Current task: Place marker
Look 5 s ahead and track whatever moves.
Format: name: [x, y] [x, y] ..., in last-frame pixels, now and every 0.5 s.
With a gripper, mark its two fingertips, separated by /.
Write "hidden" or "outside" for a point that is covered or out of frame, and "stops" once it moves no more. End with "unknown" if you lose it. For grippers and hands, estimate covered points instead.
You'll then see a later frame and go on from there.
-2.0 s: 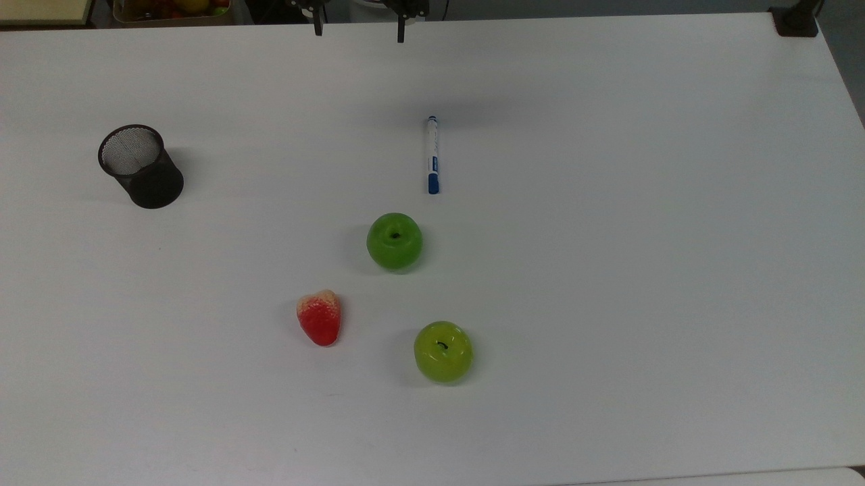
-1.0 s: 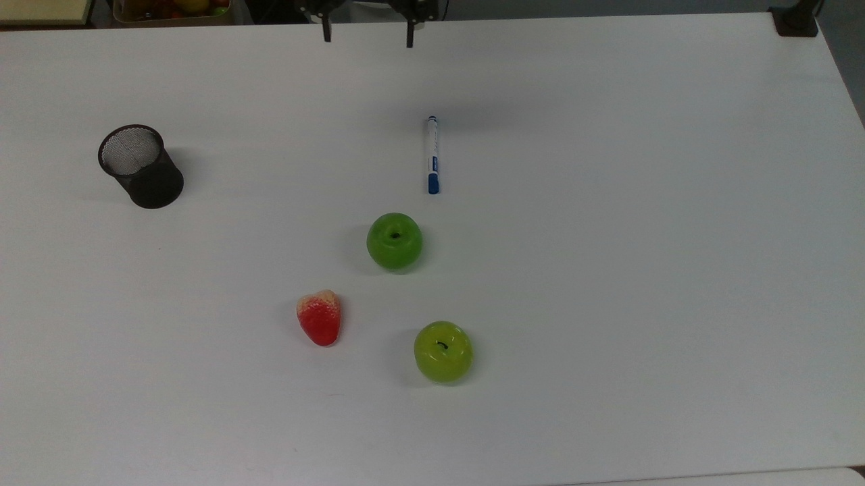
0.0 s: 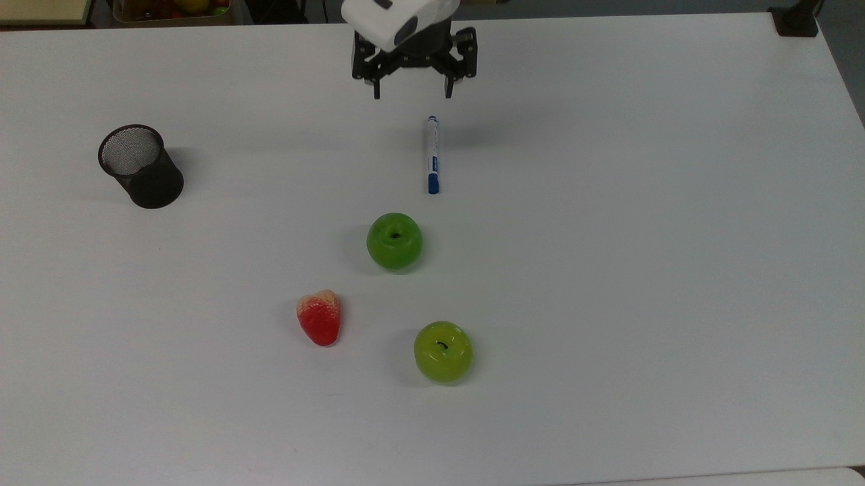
white marker with blue cap: [432, 155] [432, 155] [432, 155] [432, 155] [432, 155] [432, 155] [427, 155] [428, 155] [427, 144] [419, 98] [392, 51]
gripper: [380, 97]/[445, 96] [387, 135]/[446, 136] [394, 159]/[450, 159] [397, 173]/[451, 173] [399, 180]/[451, 181] [408, 187]/[443, 188] [422, 189]/[433, 189] [422, 189]/[433, 190] [421, 182]/[431, 183] [412, 133]/[424, 134] [383, 88]/[397, 89]

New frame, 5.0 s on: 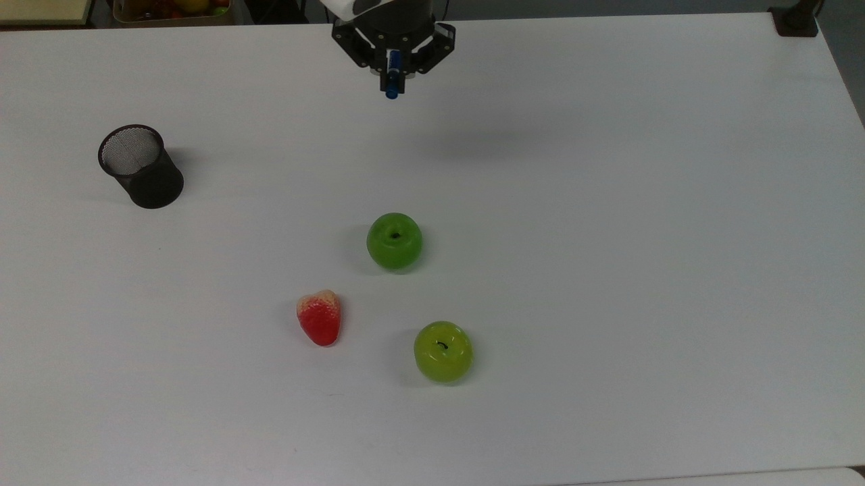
white marker with blue cap: [396, 51] [280, 55] [176, 78] [124, 110] [101, 137] [108, 153] [117, 161] [132, 167] stops
gripper: [385, 88]/[398, 89] [266, 89]/[279, 90] [155, 114]/[169, 117] [90, 139]/[103, 143] [67, 158]/[80, 162] [81, 179]/[93, 183] [80, 178]/[99, 185] [59, 162]/[121, 185] [67, 165]/[131, 187] [133, 162]/[204, 177] [261, 112]/[334, 114]

